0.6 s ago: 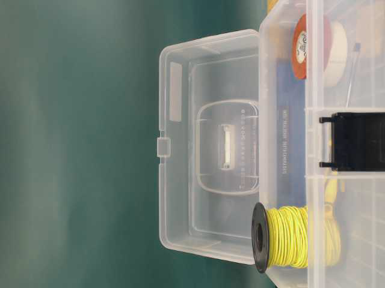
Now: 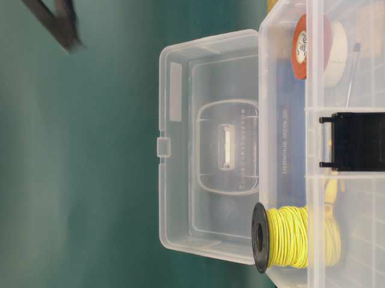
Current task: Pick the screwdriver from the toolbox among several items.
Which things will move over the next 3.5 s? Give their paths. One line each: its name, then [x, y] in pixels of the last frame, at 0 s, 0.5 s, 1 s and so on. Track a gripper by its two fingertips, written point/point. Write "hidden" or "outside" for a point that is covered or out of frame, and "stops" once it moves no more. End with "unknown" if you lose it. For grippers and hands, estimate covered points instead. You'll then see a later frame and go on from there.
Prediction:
yellow and black screwdriver: [340, 144] [340, 144] [340, 144] [325, 142] [257, 133] hidden hidden hidden
black robot gripper: [81, 47]/[71, 52] [199, 95]/[192, 108] [316, 143]/[312, 164] [327, 156]/[323, 166] [264, 155]/[257, 156] outside outside outside

